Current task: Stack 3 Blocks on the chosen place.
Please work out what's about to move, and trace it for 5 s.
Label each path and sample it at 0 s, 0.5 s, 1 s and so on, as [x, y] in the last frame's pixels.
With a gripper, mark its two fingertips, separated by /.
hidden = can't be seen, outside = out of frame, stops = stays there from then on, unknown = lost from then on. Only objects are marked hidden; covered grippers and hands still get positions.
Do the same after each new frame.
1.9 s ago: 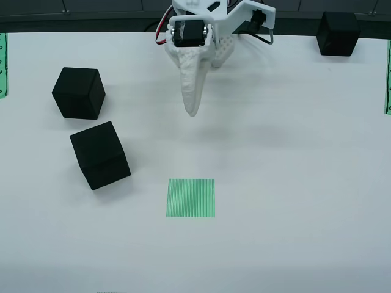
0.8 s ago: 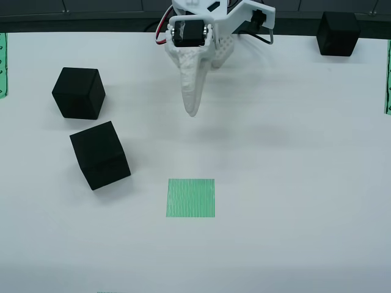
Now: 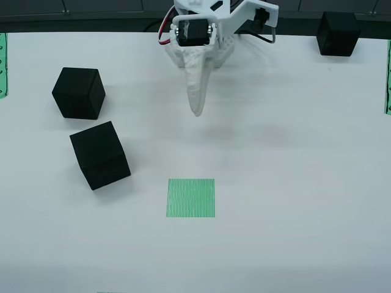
black cube: [338, 34] [338, 34] [338, 34] [338, 34] [338, 34] [338, 34] [338, 34] [338, 34] [337, 34] [331, 52] [324, 97]
gripper: [195, 118]/[195, 118] [244, 104]/[244, 104] [331, 12]/[331, 12] outside outside [334, 4]/[337, 1] [331, 1]/outside [314, 15]/[347, 9] [315, 28]/[349, 24] [320, 32]/[347, 30] [342, 62]/[375, 65]

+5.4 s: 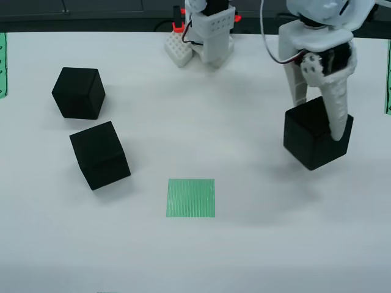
black cube: [318, 132] [262, 152] [207, 172] [185, 181] [184, 184] [184, 185] [185, 185] stops
gripper: [303, 117]/[330, 137] [215, 145]/[217, 173] [189, 156]/[186, 186] [187, 161]/[185, 192] [188, 163]/[184, 194] [190, 164]/[184, 198] [194, 159]/[190, 202] [154, 124]/[164, 161] [102, 112]/[114, 147] [98, 132]/[108, 170] [102, 139]/[110, 167]

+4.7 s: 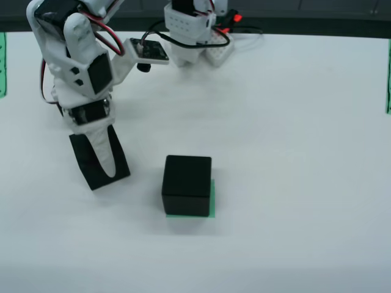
black cube: [100, 155] [100, 149] [103, 139] [153, 143] [176, 147] [183, 150] [190, 153] [186, 157] [183, 160] stops
gripper: [101, 136]/[112, 174] [105, 136]/[110, 165] [107, 118]/[100, 146] [176, 127]/[173, 156] [188, 130]/[182, 161] [195, 132]/[190, 163] [201, 134]/[198, 164] [197, 140]/[192, 172] [197, 142]/[191, 176] [197, 143]/[191, 188] [203, 119]/[209, 155]

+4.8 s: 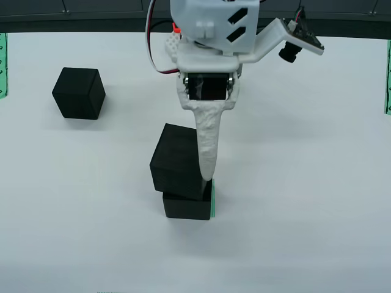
black cube: [79, 93] [79, 93] [79, 93] [79, 93] [76, 93] [75, 96] [85, 96] [92, 99] [117, 103] [148, 107] [174, 109]
gripper: [204, 137]/[204, 181] [173, 98]/[189, 127] [93, 70]/[121, 95] [54, 71]/[96, 86] [45, 84]/[87, 100] [61, 91]/[94, 102] [76, 88]/[104, 99] [90, 88]/[109, 107] [101, 64]/[109, 77] [181, 89]/[179, 105] [189, 101]/[184, 121]

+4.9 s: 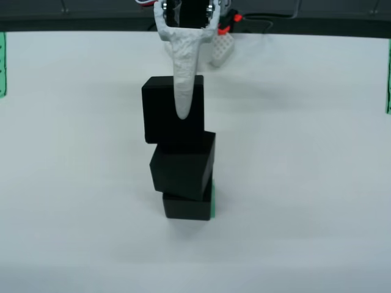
black cube: [173, 110] [178, 106] [181, 106] [179, 112] [174, 118] [167, 120] [165, 122] [160, 131] [158, 136] stops
gripper: [189, 99]/[184, 118] [188, 104]/[183, 125] [196, 92]/[194, 108] [193, 101]/[189, 120] [190, 106]/[186, 127] [182, 108]/[175, 131] [182, 109]/[174, 133] [182, 110]/[173, 137] [184, 90]/[176, 106] [189, 16]/[188, 9] [191, 42]/[191, 42]

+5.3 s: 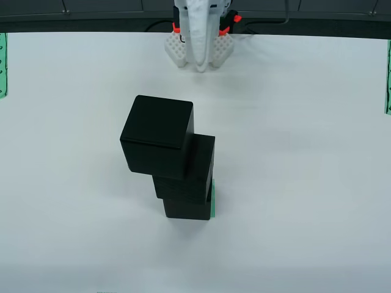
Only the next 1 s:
gripper: [201, 74]/[200, 74] [200, 117]/[200, 117] [200, 119]/[200, 119]

